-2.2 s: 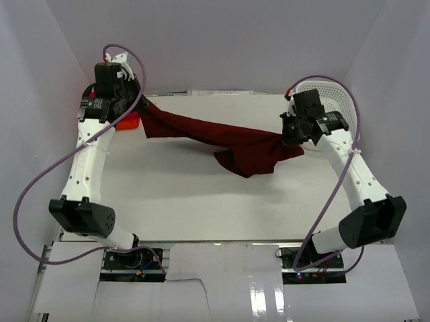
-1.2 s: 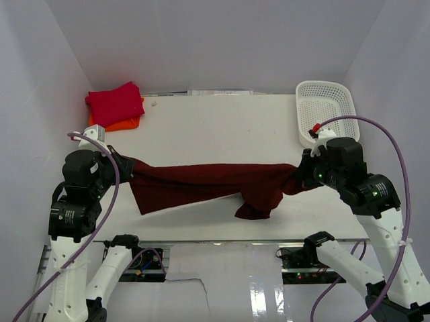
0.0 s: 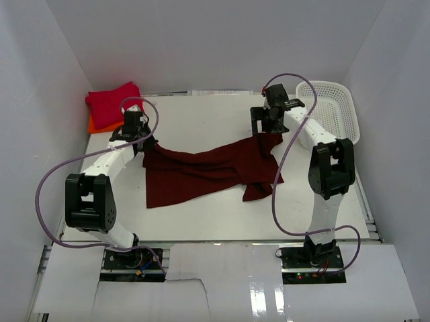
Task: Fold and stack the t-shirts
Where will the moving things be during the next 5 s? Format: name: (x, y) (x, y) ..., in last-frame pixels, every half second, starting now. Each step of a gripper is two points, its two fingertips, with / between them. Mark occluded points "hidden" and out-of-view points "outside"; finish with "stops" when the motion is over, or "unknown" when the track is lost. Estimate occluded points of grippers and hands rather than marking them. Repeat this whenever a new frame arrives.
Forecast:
robot's left gripper: (153, 143)/(153, 143) (152, 136)/(152, 136) (152, 133)/(152, 133) (149, 134)/(154, 131) (145, 132)/(151, 129) (142, 129)/(147, 126) (142, 130)/(148, 127) (142, 130)/(148, 127) (142, 131)/(148, 128) (145, 145)/(149, 142) (145, 153)/(151, 149)
robot's right gripper: (255, 134)/(276, 132) (272, 155)/(290, 156) (271, 179)/(283, 181) (269, 182)/(280, 185) (269, 179)/(278, 182) (268, 177)/(275, 180) (270, 178)/(276, 179) (272, 180)/(277, 180) (276, 180)/(276, 180) (278, 184)/(278, 184) (278, 184)/(278, 184)

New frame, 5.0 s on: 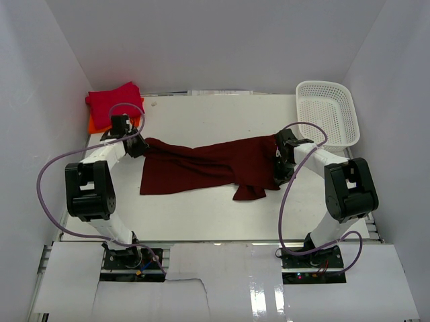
robot's left gripper: (145, 152)/(150, 149) (151, 150)/(152, 149) (151, 143)/(151, 143) (155, 124)/(155, 124) (145, 127)/(154, 121) (148, 136)/(156, 130) (151, 142)/(159, 135) (156, 147)/(160, 143) (160, 129)/(160, 129) (161, 130)/(167, 124) (146, 113)/(156, 105)

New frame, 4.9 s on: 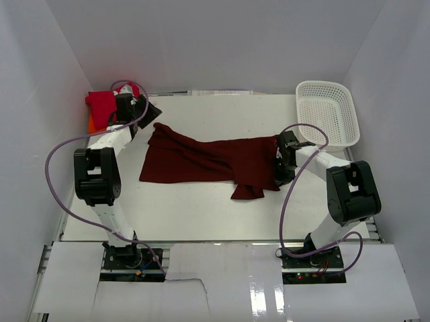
robot's left gripper: (152, 119)/(161, 111) (138, 122)/(148, 115) (141, 139)/(150, 133) (144, 145)/(153, 140) (146, 147)/(154, 141) (148, 143)/(156, 137) (152, 140)/(154, 139) stops

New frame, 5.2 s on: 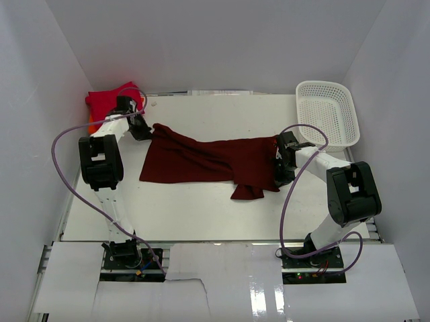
dark red t-shirt: (212, 161) (212, 160) (214, 149) (217, 136) (217, 138) (217, 147) (218, 152) (219, 157) (218, 150) (218, 141) (222, 144)
robot's left gripper: (153, 137)/(154, 137) (152, 132)/(153, 131) (143, 103)/(144, 102) (137, 95)/(137, 94) (122, 99)/(122, 99) (127, 110)/(128, 109) (118, 131)/(119, 131) (113, 124)/(114, 124) (109, 91)/(109, 91) (127, 88)/(128, 87) (127, 91)/(128, 91)
robot's right gripper: (277, 186)/(277, 186) (276, 175)/(277, 175) (281, 122)/(282, 122) (291, 89)/(291, 89) (320, 92)/(321, 92) (318, 99)/(319, 98) (358, 112)/(359, 112) (371, 105)/(372, 105) (344, 91)/(345, 91) (312, 77)/(313, 77) (316, 78)/(316, 78)

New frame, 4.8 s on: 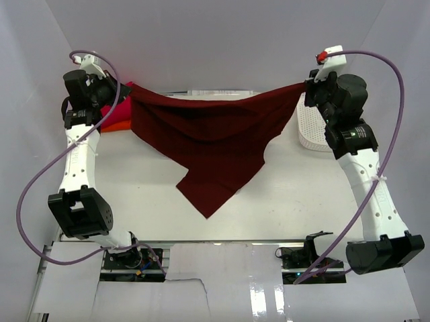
dark red t-shirt: (214, 140) (237, 151) (245, 180) (236, 187) (232, 185) (225, 180) (221, 174) stops
robot's left gripper: (129, 88)/(129, 88) (109, 102)/(110, 102) (124, 139)/(125, 139) (134, 160)/(135, 160) (143, 174)/(143, 174) (143, 148)/(143, 148) (144, 138)/(148, 135) (142, 136)/(149, 131) (144, 144)/(151, 138) (145, 145)/(153, 136) (147, 146)/(154, 139)
robot's right gripper: (307, 80)/(308, 80) (381, 90)/(382, 90) (364, 113)/(365, 112) (319, 109)/(320, 109) (303, 111)/(304, 111) (294, 105)/(294, 105) (286, 103)/(287, 102) stops

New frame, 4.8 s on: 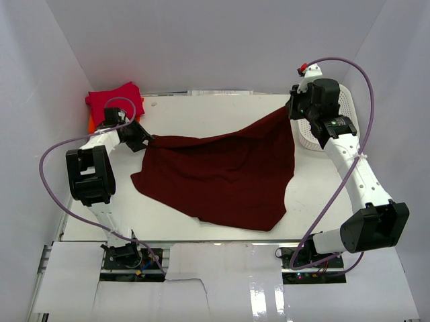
dark red t-shirt: (221, 174) (221, 174) (221, 174) (221, 174) (221, 173) (221, 167) (227, 164) (238, 168) (250, 174) (252, 188) (244, 211)
robot's left gripper: (147, 146)/(154, 138) (149, 144)/(153, 140) (150, 144)/(154, 139) (152, 147)/(155, 144) (153, 142)/(153, 141) (147, 115)/(147, 114) (126, 111)/(126, 110) (109, 112)/(110, 111) (109, 107)/(110, 107) (94, 118)/(96, 118) (81, 122)/(83, 122)
robot's right gripper: (288, 104)/(288, 103) (288, 104)/(288, 103) (288, 104)/(289, 103) (288, 104)/(289, 103) (288, 104)/(289, 103) (294, 100)/(294, 100) (335, 102)/(336, 102) (364, 112)/(365, 111) (391, 114)/(393, 113) outside outside

